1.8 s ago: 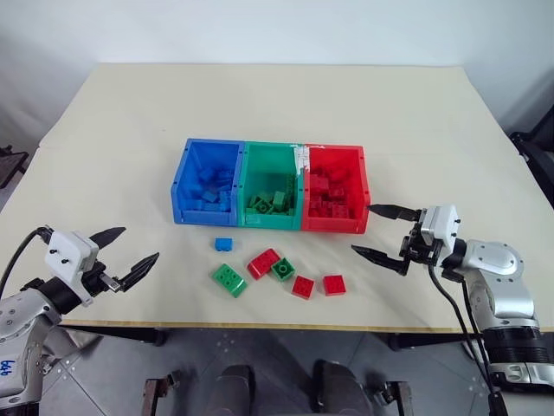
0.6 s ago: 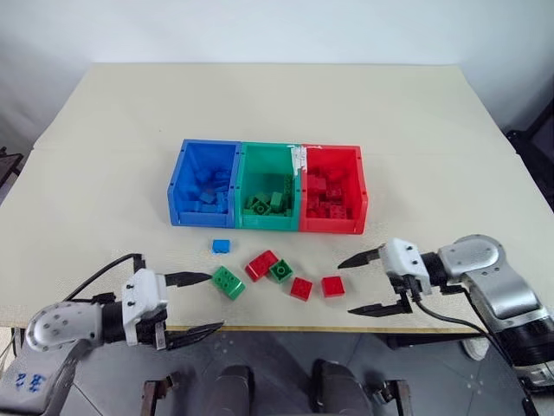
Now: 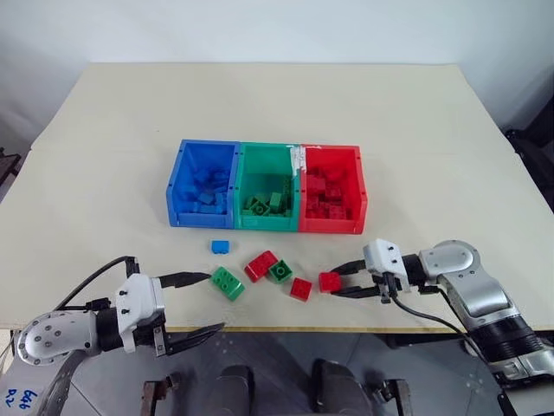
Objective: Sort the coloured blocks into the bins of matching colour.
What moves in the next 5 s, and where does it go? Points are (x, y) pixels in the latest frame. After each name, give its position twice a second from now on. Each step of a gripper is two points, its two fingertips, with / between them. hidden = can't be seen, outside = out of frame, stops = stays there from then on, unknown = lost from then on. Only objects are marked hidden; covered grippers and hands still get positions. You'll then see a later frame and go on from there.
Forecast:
small red block: (330, 282) (329, 166) (328, 186) (326, 193) (326, 193) (324, 193) stops
small red block: (300, 289) (298, 289) (300, 290) (300, 290) (300, 284) (314, 217) (328, 179) stops
small green block: (280, 272) (277, 272) (279, 273) (279, 272) (278, 272) (275, 272) (275, 272) (275, 272) (275, 272) (276, 270) (270, 229)
left gripper: (211, 276)/(225, 324) (165, 254)/(190, 289) (204, 240)/(223, 279) (227, 245)/(238, 289) (219, 260)/(230, 304) (191, 253)/(212, 292) (172, 249)/(199, 283) (210, 243)/(228, 283) (201, 257)/(219, 298) (188, 265)/(208, 305) (173, 259)/(198, 295)
right gripper: (331, 271)/(331, 293) (339, 164)/(326, 179) (363, 207)/(355, 239) (337, 250)/(333, 292) (305, 269)/(303, 298) (322, 213)/(313, 231) (339, 162)/(321, 189) (377, 211)/(366, 246) (323, 243)/(316, 281) (276, 257)/(270, 290) (273, 219)/(262, 242)

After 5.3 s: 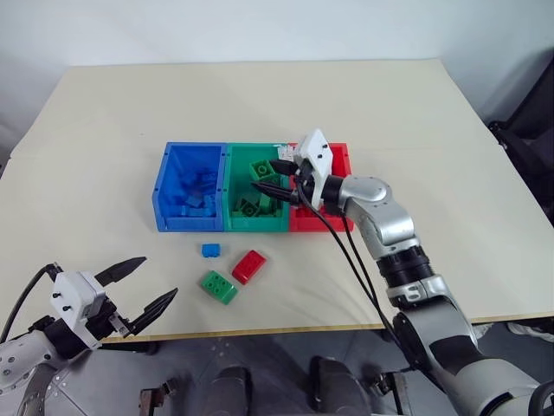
small red block: hidden hidden (314, 192) (318, 193) (324, 193) (330, 194) hidden hidden hidden hidden hidden
small green block: (261, 171) (252, 176) (244, 175) (248, 174) (253, 174) hidden hidden hidden (252, 174) stops
long red block: (248, 267) (248, 267) (249, 266) (252, 265) (265, 265) (316, 206) (328, 189) (317, 204) stops
long green block: (219, 287) (219, 287) (220, 287) (222, 286) (226, 285) (230, 282) (227, 283) (225, 284) (227, 284) (228, 286) (235, 273)
small blue block: (210, 250) (211, 250) (212, 250) hidden hidden (227, 245) (221, 247) stops
joined blue, green and red bins: (255, 187) (255, 187) (256, 187) (260, 187) (265, 187) (272, 186) (267, 187) stops
left gripper: (146, 257)/(177, 289) (159, 253)/(186, 285) (176, 249)/(197, 283) (245, 245)/(265, 280) (257, 254)/(272, 279) (303, 199)/(316, 219) (321, 158)/(335, 191) (221, 196)/(244, 232) (160, 248)/(176, 285) (214, 269)/(209, 307) (232, 262)/(229, 282)
right gripper: (268, 162)/(251, 184) (304, 191)/(295, 225) (356, 236)/(355, 281) (354, 234)/(350, 279) (353, 238)/(347, 282) (405, 220)/(379, 252) (429, 214)/(391, 241) (372, 225)/(355, 263) (327, 241)/(332, 286) (342, 254)/(346, 299) (358, 250)/(351, 293)

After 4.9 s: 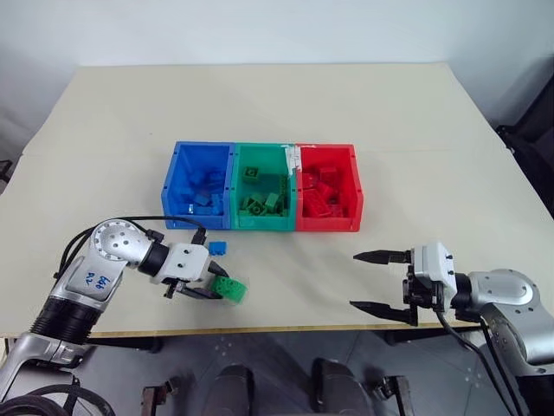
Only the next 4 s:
small red block: (329, 176) (336, 177) (330, 176) (326, 175) (332, 176) (331, 175) (331, 175) (328, 175) (318, 173)
long red block: (316, 204) (322, 204) (317, 204) (314, 204) (319, 205) (317, 203) (317, 203) (314, 203) (304, 202)
long green block: (229, 289) (259, 209) (259, 183) (265, 184) (270, 183) (269, 180) (269, 180) (266, 180) (255, 181)
small blue block: (217, 248) (223, 246) (217, 249) (215, 249) (220, 248) (217, 245) (208, 219) (202, 172) (195, 189)
joined blue, green and red bins: (263, 187) (270, 186) (263, 187) (260, 187) (266, 187) (265, 184) (265, 184) (261, 183) (250, 184)
left gripper: (229, 276)/(222, 296) (248, 204)/(255, 224) (254, 159)/(272, 190) (171, 201)/(194, 236) (171, 236)/(192, 269) (210, 226)/(227, 250) (206, 214)/(218, 223) (184, 172)/(204, 184) (132, 211)/(159, 236)
right gripper: (353, 257)/(350, 302) (376, 222)/(354, 257) (390, 209)/(360, 241) (341, 218)/(330, 262) (328, 231)/(326, 276) (347, 239)/(340, 281) (352, 224)/(338, 264) (361, 191)/(338, 229) (353, 201)/(335, 240)

